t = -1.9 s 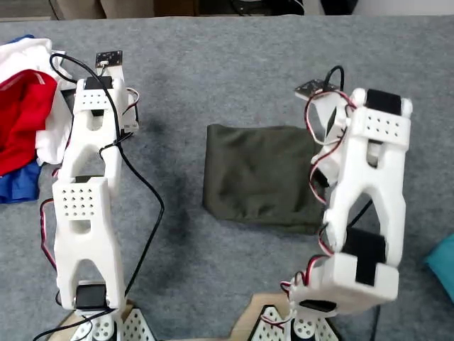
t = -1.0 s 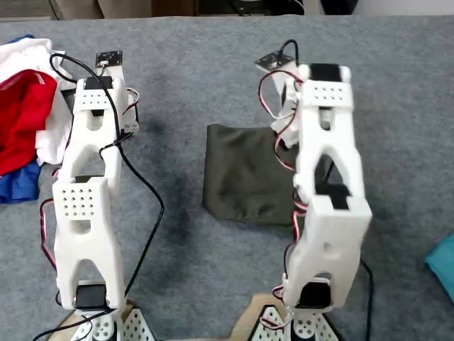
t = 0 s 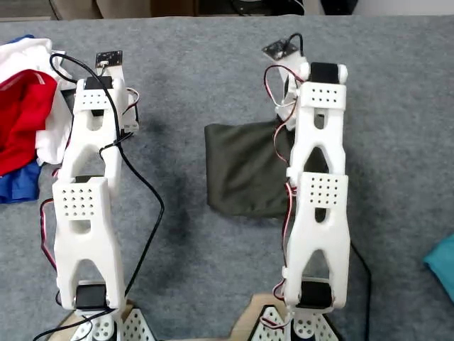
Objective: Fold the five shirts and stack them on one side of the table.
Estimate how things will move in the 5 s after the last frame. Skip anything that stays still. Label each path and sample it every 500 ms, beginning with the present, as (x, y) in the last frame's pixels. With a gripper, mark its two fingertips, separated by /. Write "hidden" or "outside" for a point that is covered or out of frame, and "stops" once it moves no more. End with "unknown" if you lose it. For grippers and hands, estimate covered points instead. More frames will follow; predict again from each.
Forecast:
folded dark olive shirt: (266, 169) (266, 169) (266, 168) (266, 168) (266, 168) (267, 163) (267, 159) (292, 168) (354, 192) (415, 216) (452, 231)
right gripper: (300, 136)/(308, 131) (307, 148)/(315, 143) (314, 160)/(323, 155) (297, 189)/(305, 188) (282, 170)/(291, 176) (277, 173)/(290, 181) (282, 170)/(293, 178) (289, 168)/(296, 173) outside outside outside

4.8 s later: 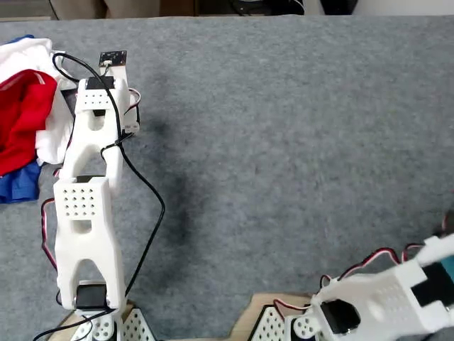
folded dark olive shirt: (452, 231) hidden hidden hidden hidden (448, 283) stops
red printed shirt: (17, 119) (17, 119) (17, 119) (17, 119) (17, 119) (17, 119) (17, 119) (15, 119) (9, 118) stops
right gripper: outside outside outside outside outside outside outside outside (316, 99)/(326, 101) (301, 104)/(311, 105) (291, 115)/(307, 116)

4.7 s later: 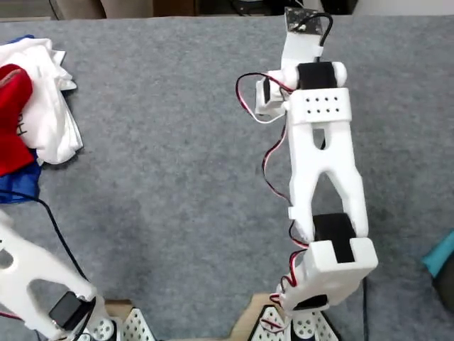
red printed shirt: (8, 121) (11, 121) (13, 122) (19, 123) (53, 126) (109, 139) (155, 161) (170, 165) stops
left gripper: outside outside outside (37, 92)/(42, 90) (123, 93)/(129, 93) (203, 132)/(209, 135) (227, 147)/(248, 155) (166, 140)/(212, 154) (101, 186)/(145, 189) (85, 207)/(116, 204) (85, 202)/(98, 200)
right gripper: (291, 107)/(301, 107) (292, 121)/(310, 122) (293, 136)/(320, 137) (301, 149)/(333, 151) (333, 157)/(360, 162) (360, 166)/(386, 174) (374, 174)/(400, 183) (354, 175)/(382, 182) (324, 175)/(354, 177) (312, 197)/(342, 193) (308, 212)/(337, 204)

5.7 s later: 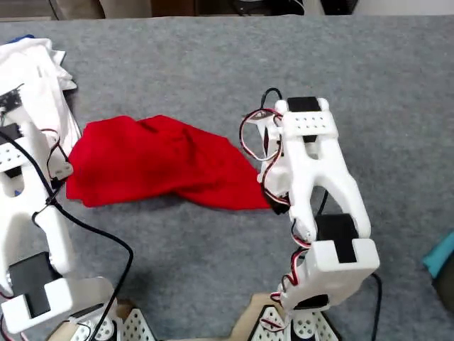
red printed shirt: (168, 164) (168, 164) (168, 164) (168, 164) (169, 163) (170, 161) (170, 161) (170, 161) (170, 163) (171, 159) (165, 140)
left gripper: (50, 186)/(57, 183) (62, 194)/(78, 189) (74, 201)/(99, 194) (79, 203)/(109, 195) (79, 203)/(109, 195) (79, 204)/(110, 198) (82, 208)/(113, 204) (83, 210)/(113, 204) (87, 219)/(98, 218) (82, 200)/(89, 199) (83, 137)/(90, 135)
right gripper: (279, 213)/(306, 202) (278, 210)/(304, 200) (276, 206)/(302, 198) (278, 200)/(295, 195) (281, 181)/(289, 178) (280, 166)/(287, 163) (280, 164)/(287, 162) (280, 164)/(287, 162) (280, 164)/(287, 162) (281, 156)/(288, 153) (293, 93)/(300, 92)

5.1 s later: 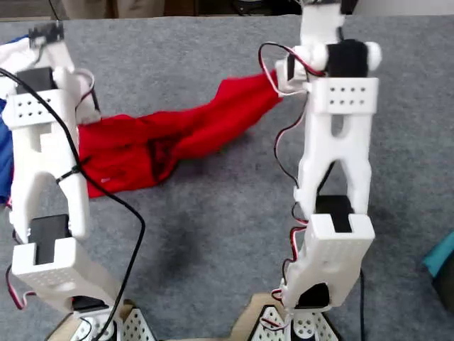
red printed shirt: (163, 135) (230, 122) (287, 141) (290, 153) (302, 161) (296, 168) (277, 176) (241, 193) stops
left gripper: (84, 122)/(91, 121) (67, 59)/(75, 57) (60, 53)/(69, 52) (143, 113)/(160, 115) (217, 143)/(246, 145) (218, 159)/(241, 158) (193, 161)/(200, 162) (163, 186)/(175, 188) (170, 167)/(202, 171) (191, 152)/(227, 155) (196, 156)/(224, 156)
right gripper: (297, 78)/(304, 77) (320, 13)/(329, 12) (329, 13)/(339, 12) (356, 56)/(364, 56) (422, 105)/(428, 109) (420, 123)/(426, 127) (401, 119)/(407, 121) (343, 126)/(349, 127) (341, 128)/(347, 129) (338, 132)/(344, 133) (337, 134)/(343, 135)

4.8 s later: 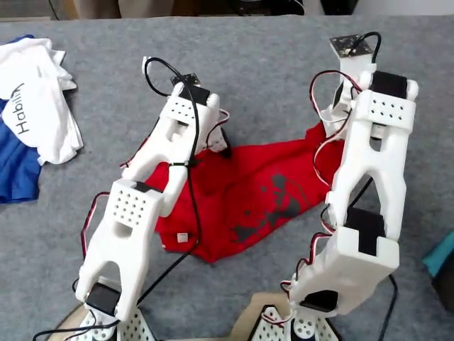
red printed shirt: (243, 193) (243, 193) (243, 193) (242, 180) (241, 167) (237, 148) (231, 124) (238, 202) (243, 177) (228, 160) (212, 154)
left gripper: (194, 158)/(228, 157) (199, 153)/(219, 153) (214, 159)/(222, 161) (213, 125)/(221, 127) (212, 92)/(219, 94) (138, 62)/(147, 62) (17, 34)/(27, 32) (18, 139)/(30, 135) (52, 131)/(61, 128) (72, 101)/(81, 99) (73, 81)/(82, 79)
right gripper: (338, 132)/(344, 133) (335, 137)/(341, 138) (335, 137)/(341, 138) (345, 113)/(352, 114) (356, 88)/(364, 89) (386, 80)/(395, 82) (428, 84)/(440, 85) (453, 139)/(453, 142) (430, 75)/(439, 77) (384, 52)/(394, 53) (343, 51)/(352, 50)

